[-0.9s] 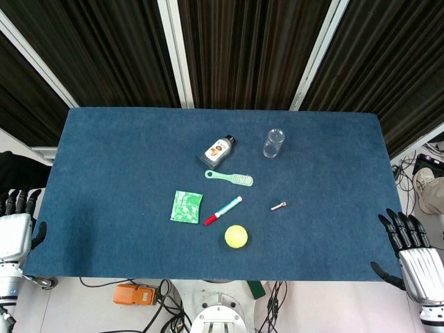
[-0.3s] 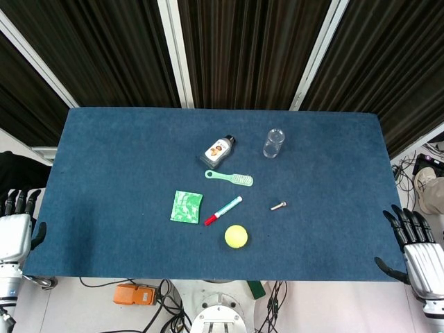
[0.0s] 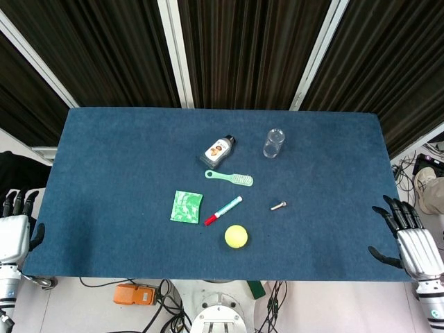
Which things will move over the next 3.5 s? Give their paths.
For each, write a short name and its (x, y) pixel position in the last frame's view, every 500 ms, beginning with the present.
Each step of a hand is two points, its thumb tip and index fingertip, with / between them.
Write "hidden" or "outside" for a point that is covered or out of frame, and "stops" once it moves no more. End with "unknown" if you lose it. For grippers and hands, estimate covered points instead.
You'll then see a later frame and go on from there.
small silver bolt: (279, 206) (279, 206) (279, 206) (279, 206) (279, 206) (278, 204) (273, 199) (257, 189)
right robot hand: (370, 248)/(374, 208) (337, 219)/(334, 192) (301, 209)/(297, 190) (286, 207)/(283, 194) (275, 210)/(273, 197) (276, 207)/(275, 200) (270, 203)/(269, 196) (254, 192)/(253, 185)

